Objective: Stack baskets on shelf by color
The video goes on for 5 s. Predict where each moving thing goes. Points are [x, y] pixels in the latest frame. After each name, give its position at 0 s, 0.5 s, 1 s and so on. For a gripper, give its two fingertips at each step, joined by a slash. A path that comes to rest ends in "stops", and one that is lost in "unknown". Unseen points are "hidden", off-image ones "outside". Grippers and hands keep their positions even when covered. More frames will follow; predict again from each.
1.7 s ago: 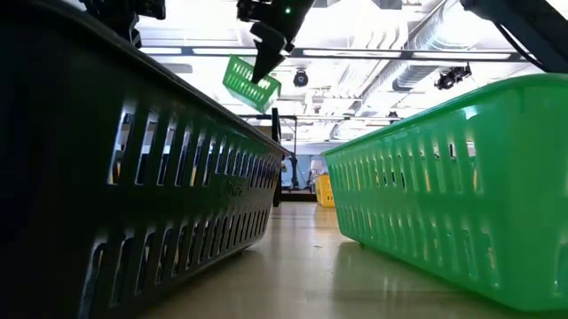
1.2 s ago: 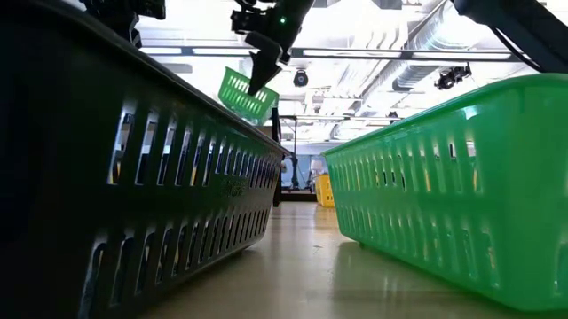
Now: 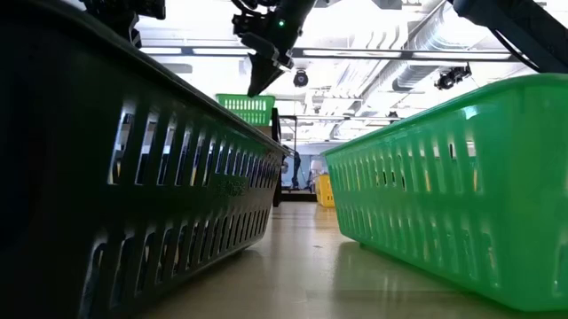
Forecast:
yellow plastic basket: [124, 186] [124, 186] [124, 186] [124, 186] [124, 186] [124, 186] [124, 186] [124, 186] [126, 159] [131, 104] [152, 69]
robot's left gripper: [132, 66]/[131, 62] [132, 66]/[131, 62] [118, 51]/[113, 44] [117, 43]/[101, 27] [123, 87]/[106, 76] [117, 141]/[99, 136] [117, 162]/[101, 160] [102, 171]/[100, 171] [110, 127]/[109, 127] [94, 44]/[93, 44] [143, 23]/[143, 23]
robot's right gripper: [250, 96]/[252, 96] [250, 85]/[252, 86] [256, 55]/[259, 56] [276, 7]/[279, 9] outside outside outside outside outside outside outside

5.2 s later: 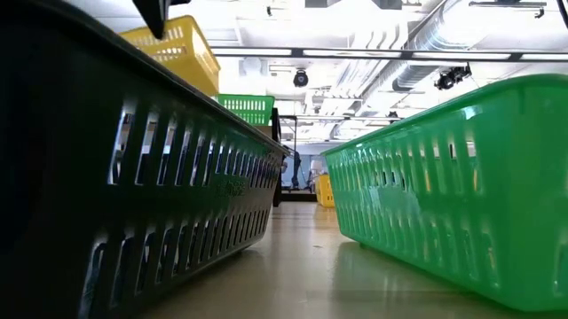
yellow plastic basket: [165, 61] [174, 69] [179, 87] [181, 105] hidden hidden hidden hidden hidden hidden hidden
robot's left gripper: [160, 30]/[159, 30] [169, 45]/[169, 45] [169, 66]/[169, 66] [174, 87]/[174, 87] [174, 94]/[174, 94] [176, 94]/[173, 93] [175, 86]/[171, 86] [172, 58]/[169, 56] [192, 11]/[189, 4] [182, 14]/[178, 6] [169, 7]/outside
robot's right gripper: outside outside outside outside outside outside outside [343, 3]/[346, 6] [360, 33]/[362, 37] [382, 5]/[381, 15] outside

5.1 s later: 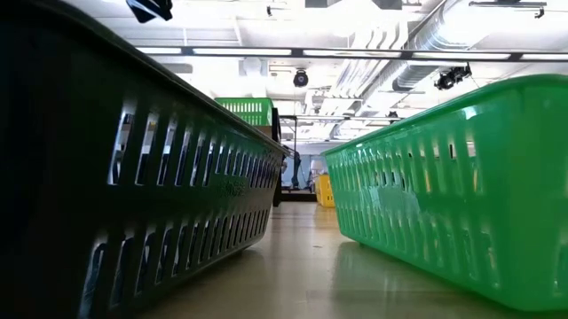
green plastic basket: [460, 191] [460, 191] [460, 191] [459, 188] [430, 105] [264, 60] [259, 61] [255, 62] [252, 65] [254, 77] [254, 87]
black plastic basket: [129, 170] [129, 170] [129, 170] [129, 170] [129, 170] [106, 181] stops
robot's left gripper: [168, 5]/outside outside [159, 2]/outside [148, 15]/[142, 4] [145, 26]/[140, 19] [140, 39]/[138, 35] [138, 38]/[135, 33] [139, 39]/[138, 34] [151, 41]/[153, 36] [153, 47]/[156, 43] [153, 49]/[157, 44]
robot's right gripper: outside outside outside outside [527, 57]/[527, 57] [298, 15]/[298, 15] [250, 11]/[250, 11] [260, 45]/[260, 45] [260, 62]/[260, 62] [265, 78]/[265, 78] [264, 85]/[264, 85]

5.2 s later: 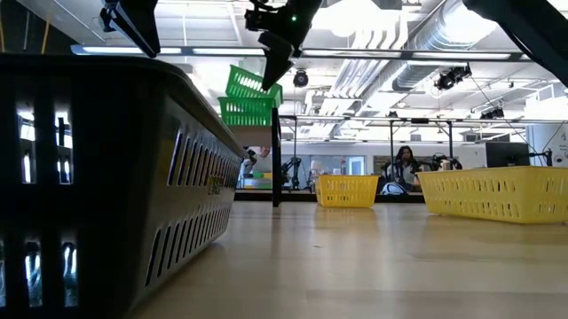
green plastic basket: [253, 90] [248, 102] [247, 109] stops
robot's left gripper: [153, 49]/[157, 45] [153, 49]/[157, 44] [153, 48]/[157, 44] [147, 39]/[147, 33] [112, 10]/outside outside outside outside outside outside outside
robot's right gripper: [264, 88]/[264, 88] [261, 87]/[262, 86] [269, 76]/[272, 75] [287, 83]/[290, 82] [280, 70]/[285, 71] [276, 56]/[282, 58] [289, 56]/[294, 58] [300, 60]/[304, 61] stops

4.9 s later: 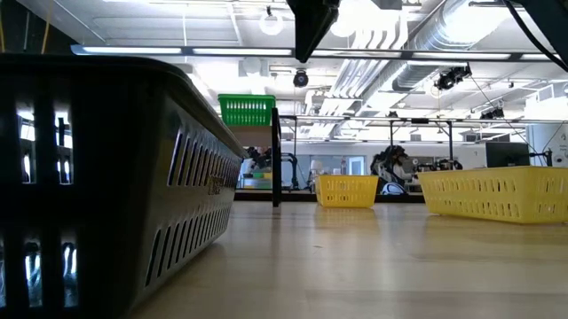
black plastic basket: hidden hidden hidden [34, 48] [62, 39] [89, 45] [114, 55] [130, 60] hidden hidden hidden
robot's left gripper: outside outside outside outside outside [78, 12]/[78, 12] [105, 35]/[105, 35] [99, 50]/[99, 50] [89, 62]/[89, 62] [93, 76]/[93, 76] [97, 80]/[97, 80]
robot's right gripper: [301, 60]/[303, 61] [301, 60]/[303, 61] [303, 61]/[304, 62] [304, 67]/[306, 68] [305, 71]/[307, 71] [304, 72]/[307, 72] [304, 73]/[308, 73] [305, 78]/[308, 77] [305, 81]/[307, 80] stops

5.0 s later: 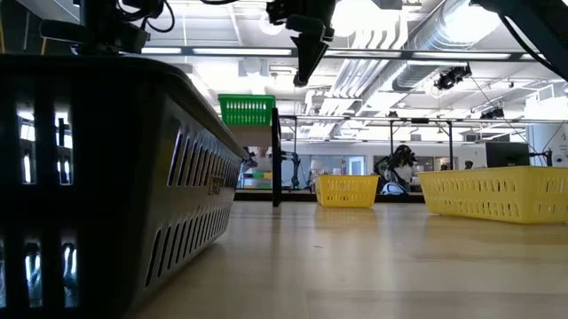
robot's left gripper: [97, 80]/[97, 80] [101, 80]/[96, 80] [104, 76]/[95, 77] [119, 57]/[116, 58] [113, 71]/[118, 71] [113, 72]/[119, 72] [116, 78]/[124, 78] [118, 81]/[125, 81] [121, 81]/[127, 80] [131, 61]/[138, 57] [151, 40]/[156, 34]
robot's right gripper: [303, 81]/[305, 81] [303, 81]/[305, 81] [303, 81]/[305, 81] [302, 81]/[305, 81] [302, 81]/[305, 81] [302, 81]/[305, 81] [302, 81]/[305, 81] [306, 82]/[308, 81] [308, 83]/[310, 83] [316, 90]/[319, 90] [335, 110]/[339, 109]

